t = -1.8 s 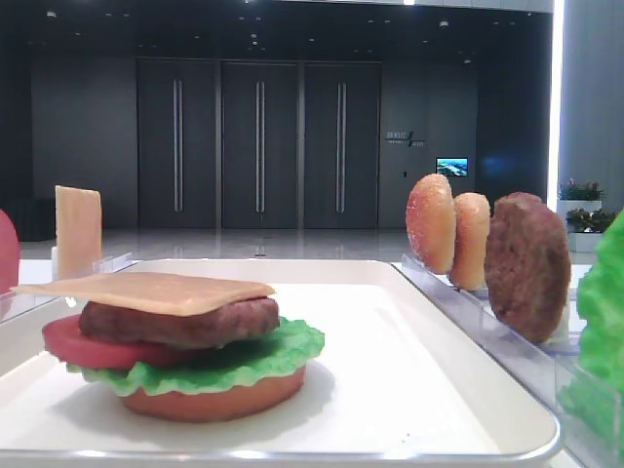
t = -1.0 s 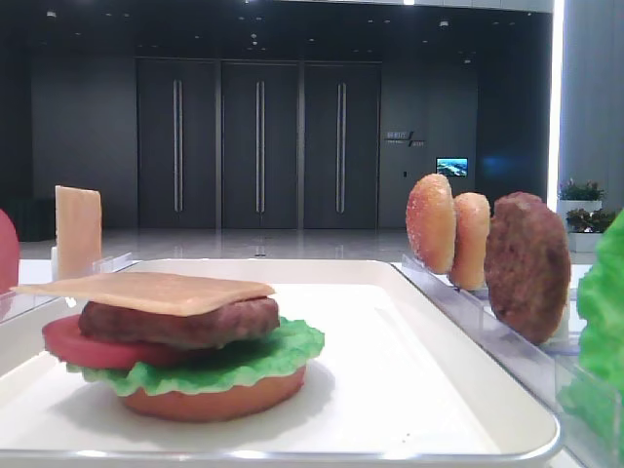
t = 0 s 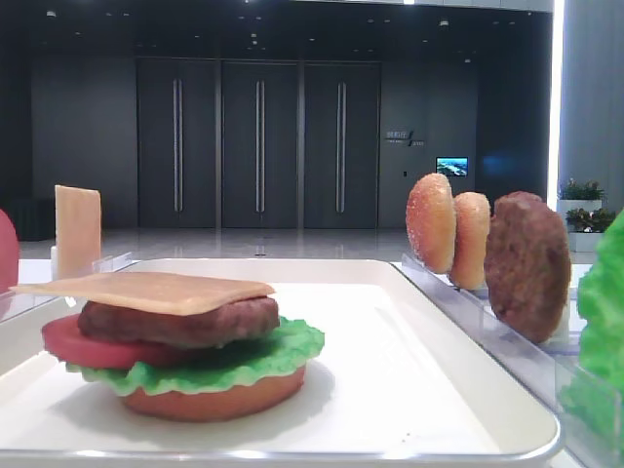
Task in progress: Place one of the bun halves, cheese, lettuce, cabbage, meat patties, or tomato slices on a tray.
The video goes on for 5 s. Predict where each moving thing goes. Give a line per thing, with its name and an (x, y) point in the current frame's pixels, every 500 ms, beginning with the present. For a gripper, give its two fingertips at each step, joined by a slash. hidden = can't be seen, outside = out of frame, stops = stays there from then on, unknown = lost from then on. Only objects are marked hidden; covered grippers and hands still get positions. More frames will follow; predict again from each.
robot's right gripper: outside outside outside outside (622, 51)/outside (470, 33)/(513, 41) (420, 68)/(468, 78) (406, 132)/(452, 140) (407, 160)/(453, 166) (402, 169)/(446, 175) (400, 193)/(444, 199)

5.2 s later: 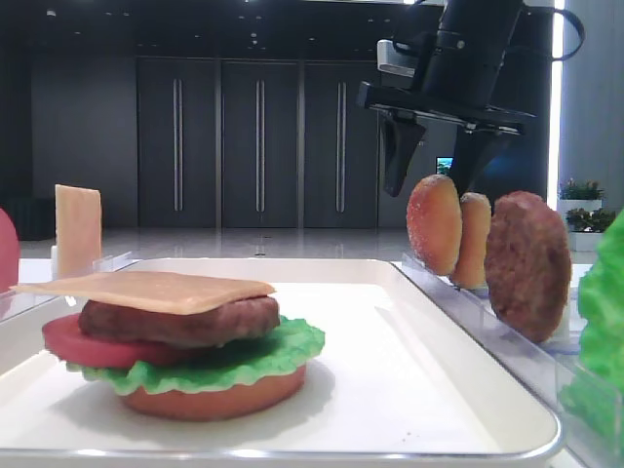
sesame bun top half: (434, 225) (434, 225) (433, 224) (433, 224) (433, 222) (434, 202) (454, 144) (501, 69) (570, 4) hidden hidden
robot's right gripper: (398, 196)/(442, 201) (399, 196)/(441, 201) (411, 199)/(432, 201) (411, 199)/(432, 201) (411, 198)/(432, 200) (414, 178)/(435, 180) (426, 118)/(447, 121) (474, 41)/(499, 46) outside outside outside

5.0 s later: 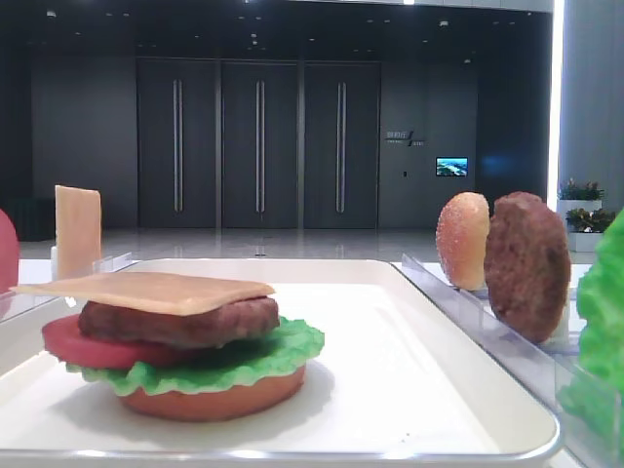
sesame bun top half: hidden (468, 2) hidden hidden (139, 6) (141, 7) (148, 10) (163, 21) (180, 78) (143, 94) (136, 181)
robot's right gripper: outside outside outside outside outside outside outside outside (202, 10)/(222, 61) (169, 30)/(187, 78) (161, 119)/(180, 162)

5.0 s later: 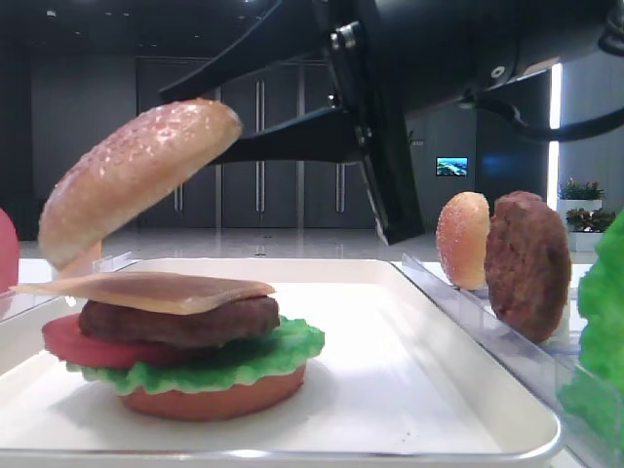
sesame bun top half: (137, 181) (130, 174) (125, 180) (124, 193) (125, 205) (125, 212) (123, 221) (126, 231) (132, 242) (138, 246) (138, 249)
robot's right gripper: (161, 112)/(180, 157) (154, 106)/(172, 150) (153, 136)/(171, 178) (149, 122)/(167, 164) (149, 147)/(167, 188) (149, 146)/(167, 187) (149, 146)/(167, 187) (140, 127)/(175, 204) (140, 128)/(180, 212) (142, 133)/(190, 226) (158, 132)/(210, 218)

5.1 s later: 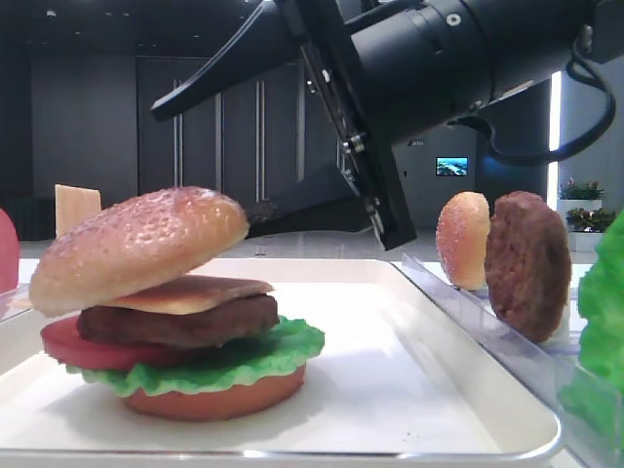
sesame bun top half: (137, 250) (148, 261) stops
robot's right gripper: (160, 136)/(212, 220) (192, 160)/(246, 234) (208, 135)/(261, 207) (219, 133)/(274, 202) (347, 94)/(402, 143) (595, 130)/outside outside outside stops

